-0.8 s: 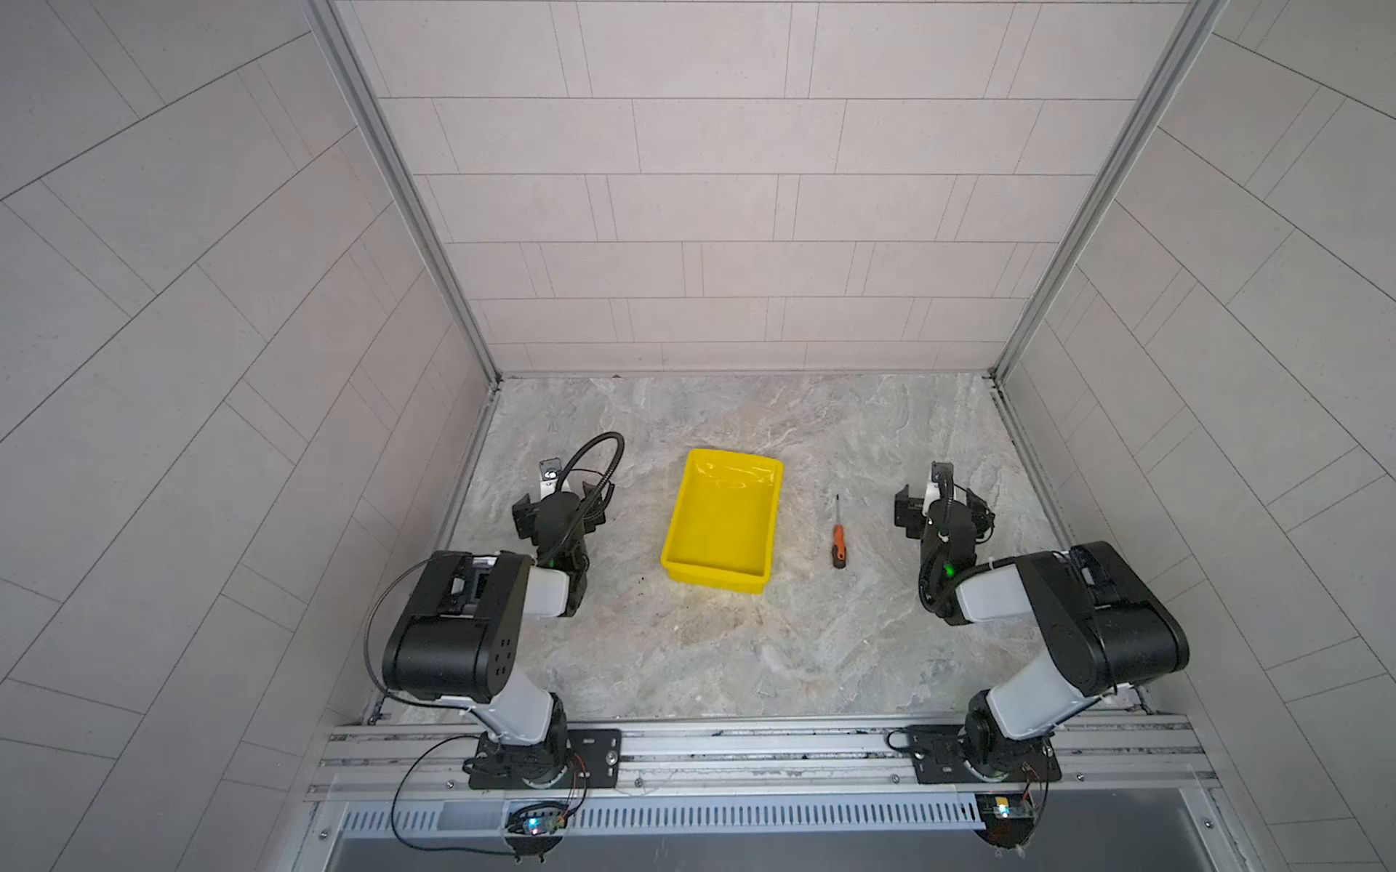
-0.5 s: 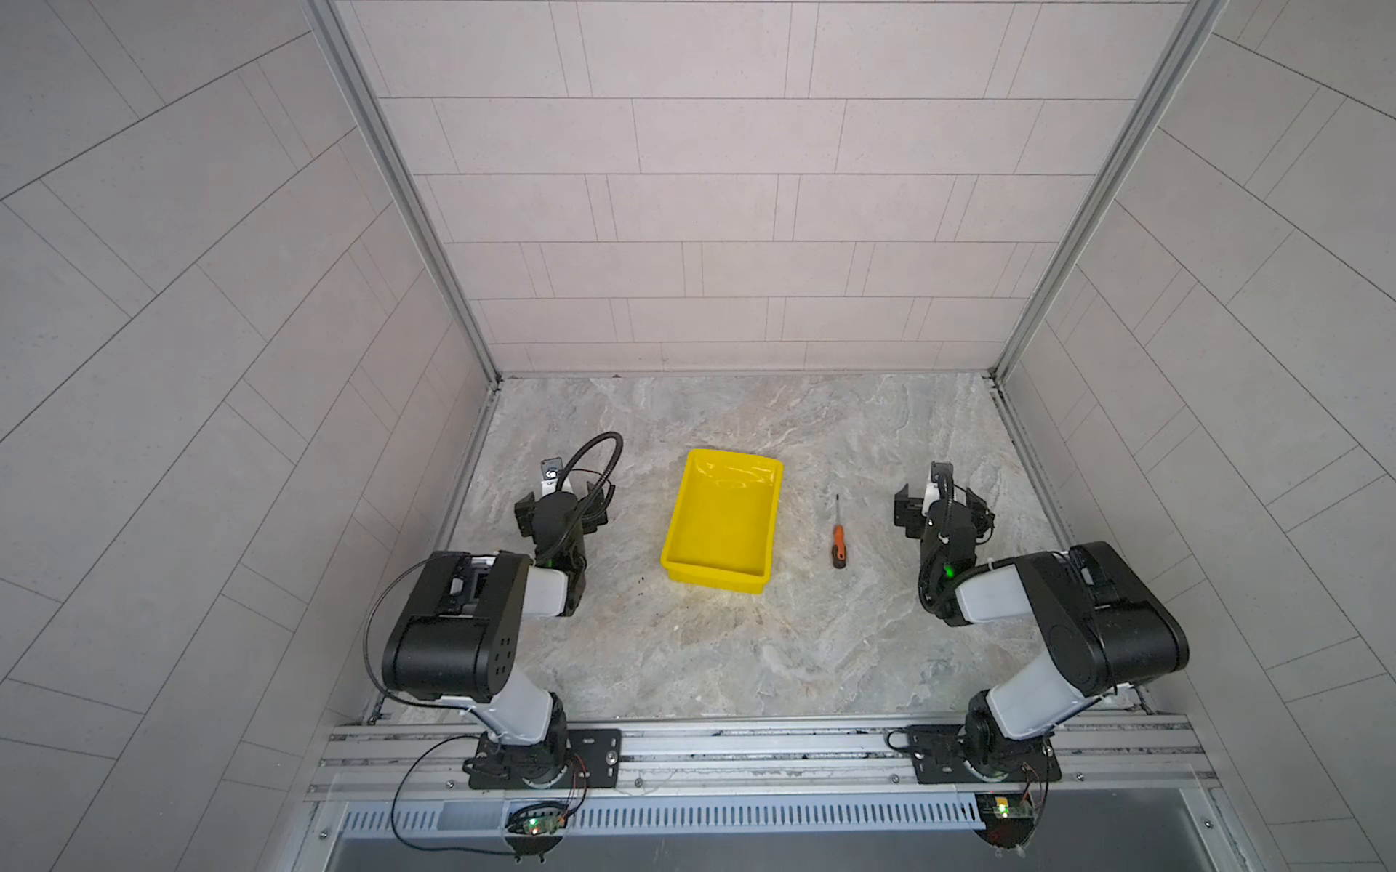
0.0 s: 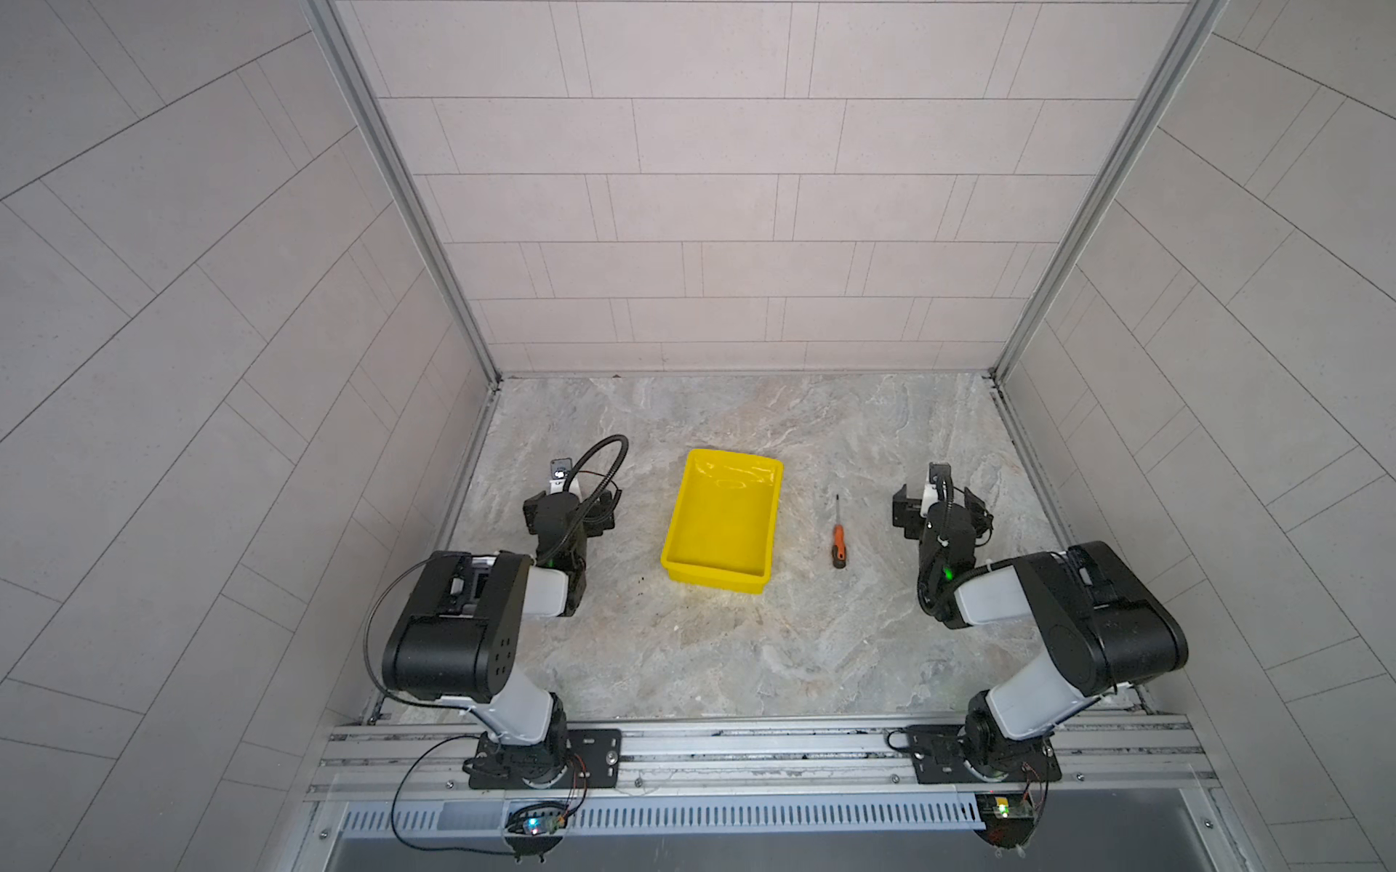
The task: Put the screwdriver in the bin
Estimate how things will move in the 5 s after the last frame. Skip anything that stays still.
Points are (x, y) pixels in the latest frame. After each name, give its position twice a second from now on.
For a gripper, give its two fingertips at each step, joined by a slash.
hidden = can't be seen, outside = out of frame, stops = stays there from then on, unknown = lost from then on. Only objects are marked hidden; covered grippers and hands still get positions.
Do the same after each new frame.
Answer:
orange-handled screwdriver: (840, 536) (840, 536) (840, 536) (840, 536) (840, 536) hidden hidden hidden (842, 521) (796, 511) hidden
left gripper: (539, 493)/(602, 480) (556, 460)/(627, 450) (571, 490)/(636, 488) (563, 516)/(622, 512) (543, 523)/(602, 506) (547, 527)/(605, 511) (569, 534)/(619, 523) (650, 556)/(685, 556) (689, 567)/(713, 569) (611, 544)/(667, 538) (570, 541)/(643, 529)
right gripper: (903, 484)/(966, 490) (891, 468)/(962, 475) (905, 513)/(969, 518) (893, 546)/(938, 548) (837, 528)/(865, 530) (831, 533)/(858, 534) (828, 538)/(852, 538) (838, 545)/(853, 545) (835, 545)/(851, 545) (790, 537)/(805, 537) (728, 538)/(743, 538)

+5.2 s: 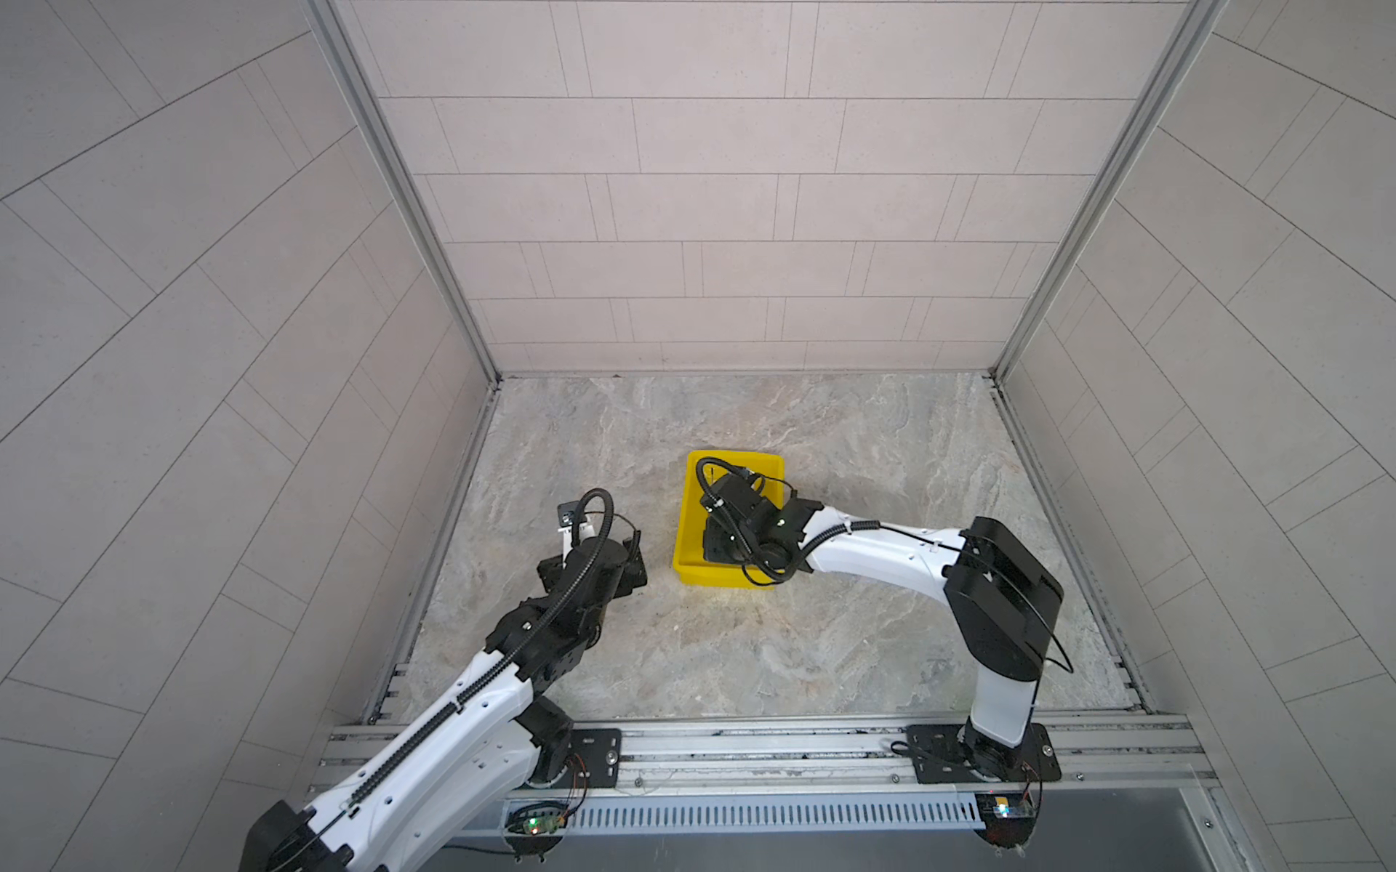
left gripper: (563, 543)/(639, 530) (561, 549)/(637, 534) (561, 549)/(637, 534) (561, 549)/(637, 534) (563, 549)/(639, 534) (565, 547)/(641, 534) (569, 545)/(643, 532) (580, 538)/(657, 530) (545, 477)/(615, 473) (541, 484)/(606, 480) (532, 484)/(597, 471)
right gripper: (705, 541)/(720, 541) (696, 536)/(713, 536) (711, 521)/(736, 523) (840, 494)/(892, 496) (918, 495)/(982, 495) (901, 493)/(964, 490) (910, 501)/(975, 506) (905, 486)/(971, 493) stops

